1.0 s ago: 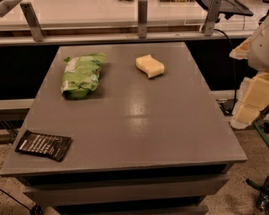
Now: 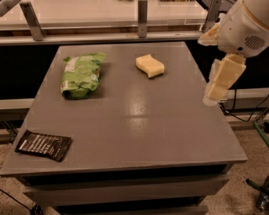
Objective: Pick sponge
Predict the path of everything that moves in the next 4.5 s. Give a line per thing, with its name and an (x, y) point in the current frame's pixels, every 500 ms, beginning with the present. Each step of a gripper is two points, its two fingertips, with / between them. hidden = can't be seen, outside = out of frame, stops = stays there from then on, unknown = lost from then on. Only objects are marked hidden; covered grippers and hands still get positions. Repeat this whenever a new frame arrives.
robot gripper: (208, 103)/(199, 42) (179, 86)/(171, 33) (165, 79)/(158, 29) (166, 78)/(166, 28) (167, 77)/(174, 30) (161, 79)/(170, 38) (156, 80)/(166, 47) (150, 80)/(160, 54) (147, 77)/(152, 60) (145, 76)/(150, 59)

